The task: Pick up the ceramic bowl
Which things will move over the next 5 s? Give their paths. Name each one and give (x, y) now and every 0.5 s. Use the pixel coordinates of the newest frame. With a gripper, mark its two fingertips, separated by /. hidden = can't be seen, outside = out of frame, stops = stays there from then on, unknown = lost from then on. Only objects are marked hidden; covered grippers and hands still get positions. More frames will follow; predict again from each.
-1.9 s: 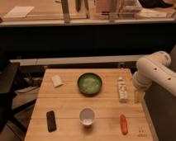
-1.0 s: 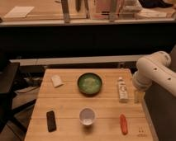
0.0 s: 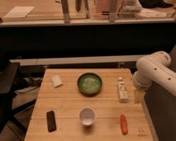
robot's right gripper: (136, 102)/(131, 82) (130, 96)/(123, 77) (125, 93)/(117, 75) (122, 91)/(113, 73) (119, 89)/(110, 72) (117, 87)/(106, 71) (116, 87)/(104, 72) (114, 86)/(102, 72) (113, 86)/(100, 73) (111, 87)/(98, 75) (110, 88)/(96, 77)

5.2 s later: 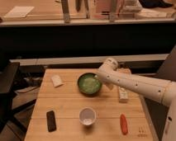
robot's right gripper: (109, 89)/(95, 78) (110, 89)/(95, 80) (110, 90)/(95, 80) (110, 90)/(95, 81) (109, 90)/(95, 82) (109, 90)/(95, 82) (109, 90)/(95, 82) (109, 91)/(95, 83) (109, 91)/(94, 83) (108, 91)/(94, 84) (106, 91)/(96, 85)

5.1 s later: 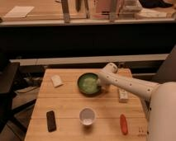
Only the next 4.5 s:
robot's right gripper: (105, 90)/(96, 86) (102, 87)/(100, 87) (102, 85)/(101, 84) (102, 83)/(101, 83) (102, 83)/(101, 83) (103, 83)/(102, 82) (103, 82)/(102, 82) (103, 82)/(102, 82) (104, 82)/(100, 81) (103, 81)/(102, 81)

